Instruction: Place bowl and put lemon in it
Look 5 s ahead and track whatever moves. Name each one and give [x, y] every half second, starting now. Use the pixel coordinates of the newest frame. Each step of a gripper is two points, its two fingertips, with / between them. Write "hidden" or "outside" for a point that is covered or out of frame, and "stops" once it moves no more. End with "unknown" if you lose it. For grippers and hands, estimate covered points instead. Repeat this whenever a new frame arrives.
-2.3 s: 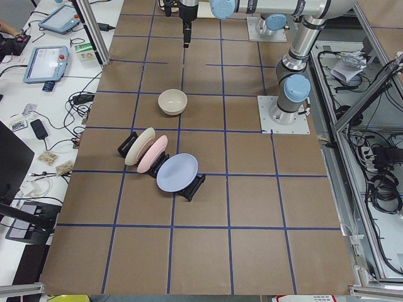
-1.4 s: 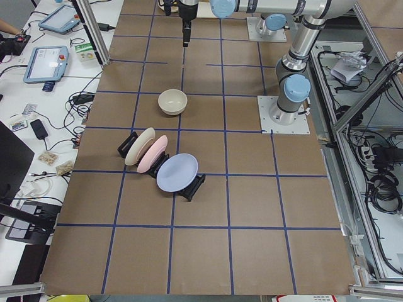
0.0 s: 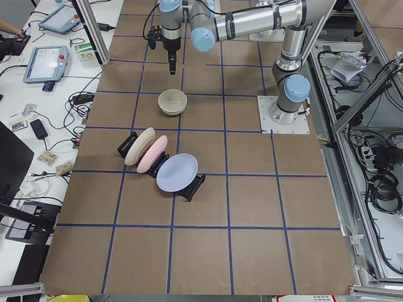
cream bowl: [173, 102] [173, 102] [172, 101] [171, 91] [169, 82] [170, 68] [172, 52] [176, 47] [177, 49] [177, 52] [178, 54]
right black gripper: [173, 74]/[173, 70] [169, 95]/[169, 91] [166, 114]/[166, 109] [167, 104]/[167, 100] [168, 94]/[168, 91] [171, 80]/[171, 77] [175, 63]/[175, 60] [177, 57]/[177, 55] [178, 60]/[179, 57] [179, 64]/[179, 62] [179, 66]/[179, 63]

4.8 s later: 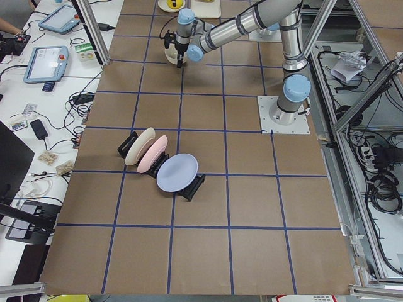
yellow lemon: [174, 3] [173, 7] [173, 21] [174, 34] [175, 47] [177, 53] stops
right black gripper: [179, 67]/[179, 64] [179, 64]/[179, 61] [180, 54]/[180, 51] [182, 50]/[182, 47] stops
left black gripper: [174, 6]/[174, 1] [173, 10]/[174, 5] [173, 24]/[173, 19] [173, 37]/[174, 32] [174, 50]/[175, 45] [174, 54]/[175, 48] outside outside outside outside outside

